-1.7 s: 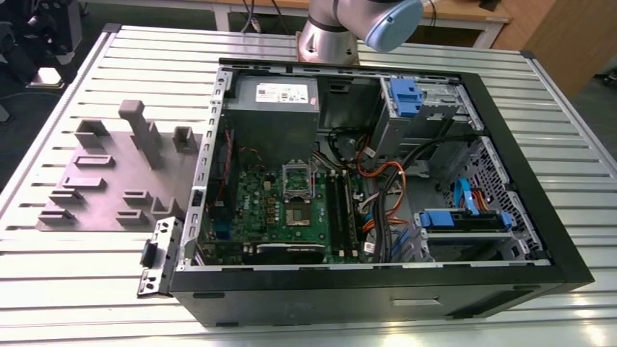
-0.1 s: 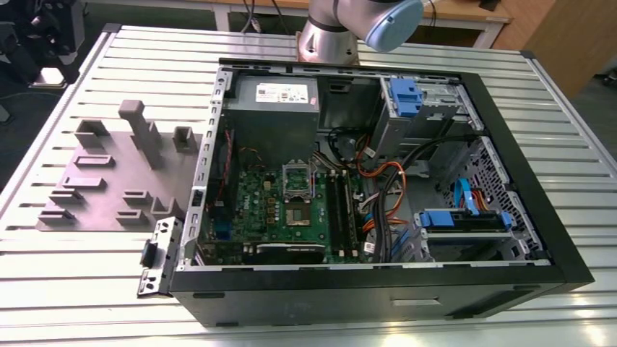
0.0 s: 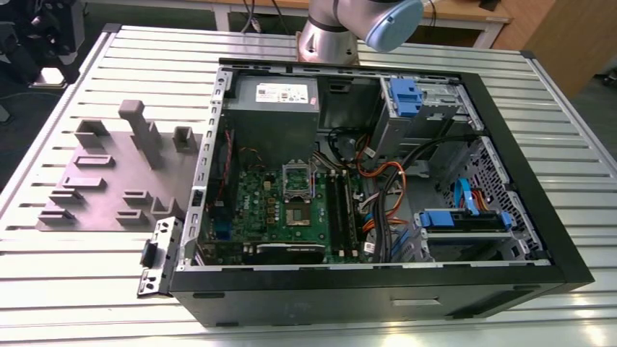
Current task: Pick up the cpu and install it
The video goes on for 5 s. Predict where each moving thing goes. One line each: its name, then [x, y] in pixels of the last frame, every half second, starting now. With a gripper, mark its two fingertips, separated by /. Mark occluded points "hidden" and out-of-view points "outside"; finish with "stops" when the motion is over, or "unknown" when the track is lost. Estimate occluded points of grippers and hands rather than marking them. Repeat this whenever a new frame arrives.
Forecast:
square silver CPU: [48, 78] [51, 78] [53, 78] [54, 78] [54, 79] [55, 80] [57, 81] [62, 81] stops
gripper: [76, 87]/[42, 86] [79, 87]/[46, 87] [80, 87]/[47, 87] [81, 87]/[48, 87] [81, 88]/[48, 88] [81, 89]/[48, 89] [83, 89]/[50, 89] [88, 89]/[55, 89] stops

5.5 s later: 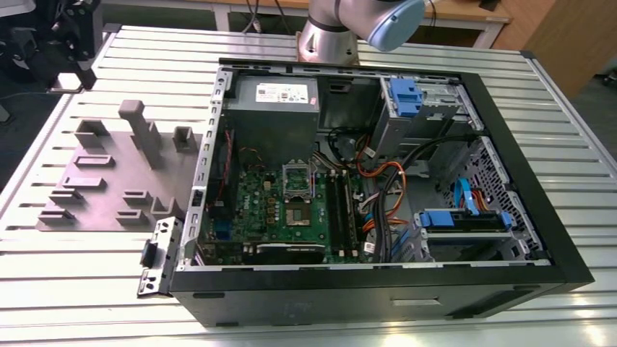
square silver CPU: [66, 83] [69, 83] [73, 83] [77, 84] [80, 84] [83, 84] [85, 84] [86, 84] stops
gripper: [92, 92]/[59, 92] [94, 92]/[61, 92] [97, 92]/[64, 92] [101, 92]/[68, 92] [105, 92]/[72, 92] [108, 92]/[75, 92] stops

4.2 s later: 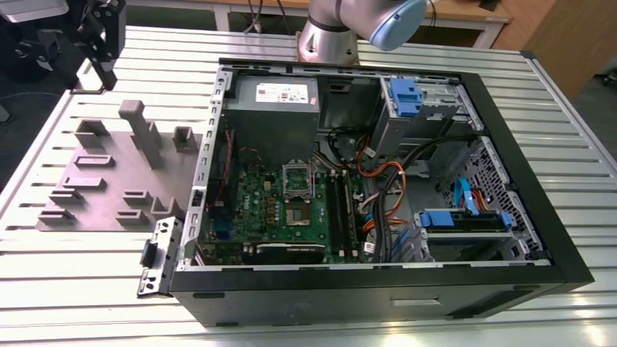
square silver CPU: [89, 84] [89, 85] [90, 85] [91, 86] [91, 87] [93, 87] [96, 87] [98, 87] [100, 87] stops
gripper: [113, 92]/[80, 92] [112, 94]/[79, 94] [112, 94]/[78, 94] [113, 94]/[80, 94] [116, 94]/[83, 94] [118, 94]/[85, 94] [120, 95]/[87, 94] [122, 95]/[89, 95] stops

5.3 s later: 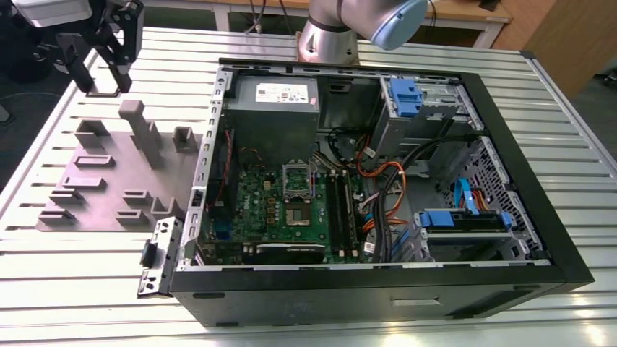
square silver CPU: [104, 87] [103, 89] [103, 90] [102, 92] [103, 92] [106, 92] [108, 92] [111, 92] [114, 92] [116, 92] [119, 93]
gripper: [128, 95]/[95, 95] [128, 95]/[95, 95] [126, 99]/[93, 99] [126, 99]/[93, 99] [127, 99]/[93, 99] [129, 99]/[96, 99] [132, 99]/[99, 99] [135, 99]/[102, 99] [138, 99]/[104, 99] stops

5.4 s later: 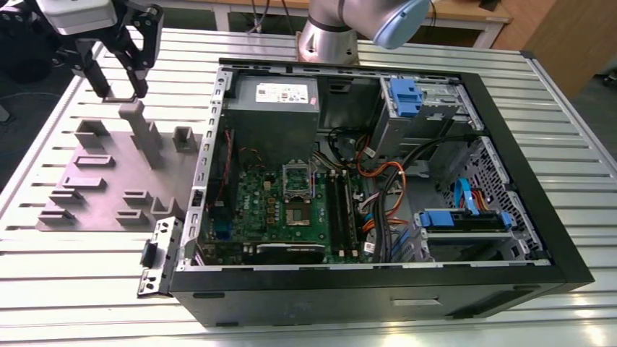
square silver CPU: [121, 93] [121, 93] [123, 93] [124, 93] [126, 93] [128, 93] [129, 93] stops
gripper: [144, 99]/[110, 99] [145, 99]/[112, 99] [147, 99]/[114, 99] [148, 99]/[115, 99] [150, 99]/[117, 99] [151, 100]/[118, 99] [152, 100]/[119, 100] stops

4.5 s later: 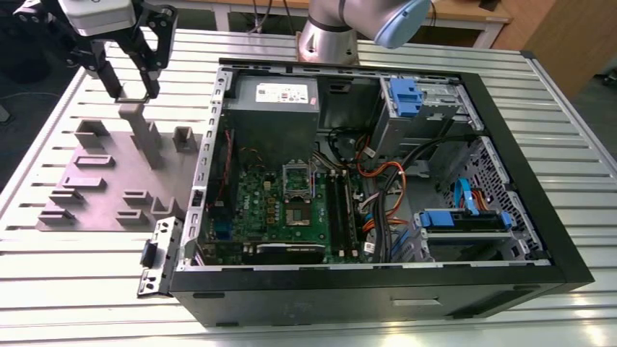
square silver CPU: [132, 93] [133, 93] [135, 93] [137, 93] [139, 93] [141, 93] [141, 93] [143, 93] [144, 93] [148, 93] [151, 93]
gripper: [156, 100]/[123, 100] [157, 100]/[124, 100] [158, 100]/[125, 100] [159, 100]/[126, 100] [160, 100]/[127, 100] [164, 100]/[131, 100] [165, 100]/[132, 100] [166, 100]/[133, 100] [166, 100]/[134, 100] [168, 100]/[135, 100] [176, 100]/[143, 100]

